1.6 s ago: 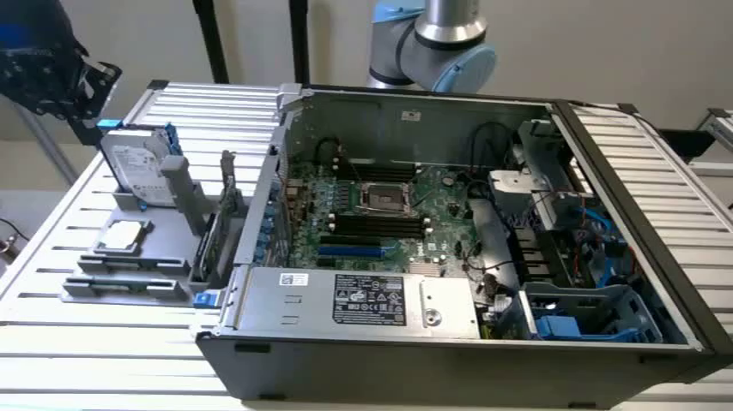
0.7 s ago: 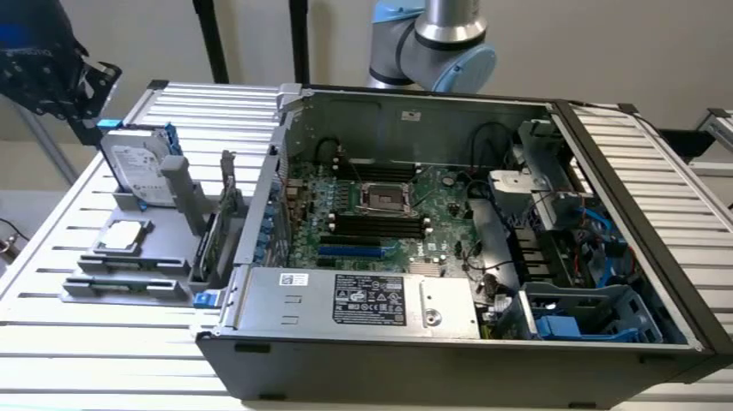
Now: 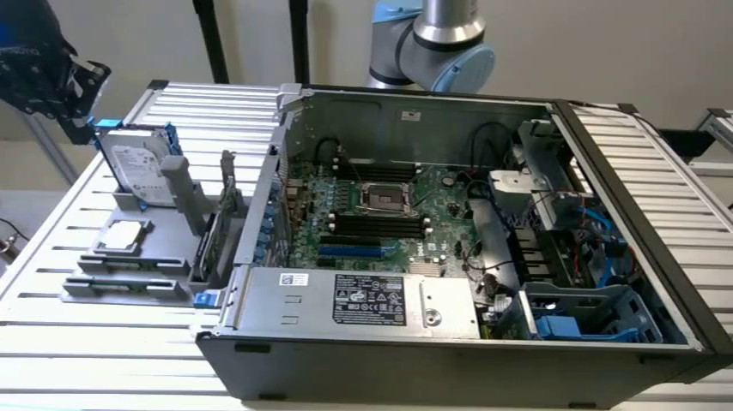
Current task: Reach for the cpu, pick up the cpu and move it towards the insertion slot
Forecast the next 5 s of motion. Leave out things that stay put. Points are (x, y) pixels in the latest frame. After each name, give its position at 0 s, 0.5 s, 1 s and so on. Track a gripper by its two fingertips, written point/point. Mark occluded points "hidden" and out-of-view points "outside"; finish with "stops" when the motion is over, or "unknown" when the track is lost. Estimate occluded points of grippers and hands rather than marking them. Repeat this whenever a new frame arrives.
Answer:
gripper: (85, 141)/(84, 141) (72, 139)/(72, 139) (69, 138)/(69, 138) (68, 138)/(67, 138) (71, 139)/(64, 138) (80, 139)/(54, 138) (87, 140)/(47, 139) (95, 138)/(37, 137) stops

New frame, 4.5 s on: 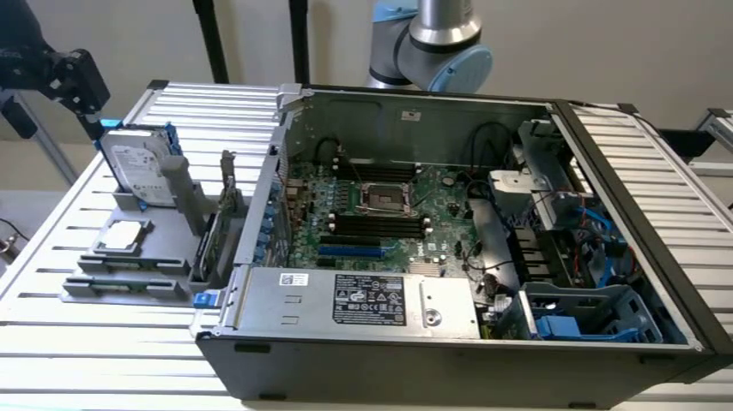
gripper: (96, 137)/(34, 135) (96, 137)/(34, 136) (97, 137)/(34, 136) (100, 143)/(39, 142) (103, 149)/(43, 148) (107, 155)/(47, 154) (110, 162)/(51, 161) (112, 169)/(54, 168) (115, 176)/(57, 175) (118, 183)/(61, 182) (122, 188)/(65, 188)

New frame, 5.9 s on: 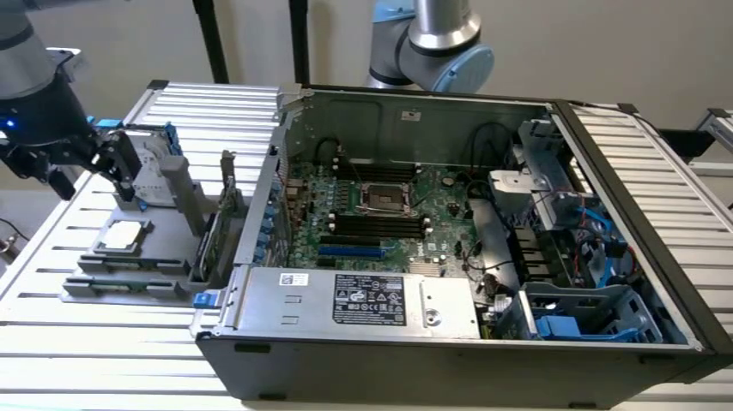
gripper: (128, 198)/(73, 198) (130, 204)/(76, 203) (133, 209)/(80, 208) (135, 214)/(83, 212) (138, 218)/(86, 216) (138, 222)/(87, 220) (138, 225)/(88, 223) (140, 228)/(90, 226) (141, 230)/(92, 228) stops

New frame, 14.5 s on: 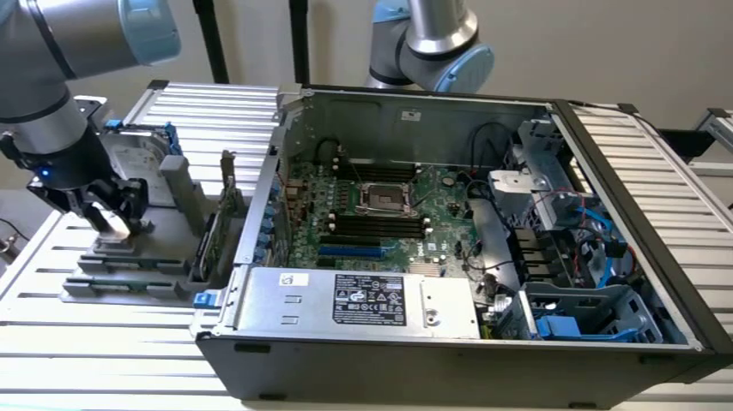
square silver CPU: (116, 228) (111, 219) (105, 210) (100, 201) (97, 191) (100, 178) (108, 165) (120, 152) (134, 142) (150, 137) (169, 134)
gripper: (135, 230)/(104, 228) (131, 224)/(100, 222) (126, 214)/(93, 212) (121, 203)/(88, 201) (119, 191)/(85, 189) (123, 179)/(87, 176) (134, 166)/(97, 163) (145, 152)/(107, 149) (159, 141)/(120, 138) (177, 136)/(137, 133) (196, 133)/(156, 130)

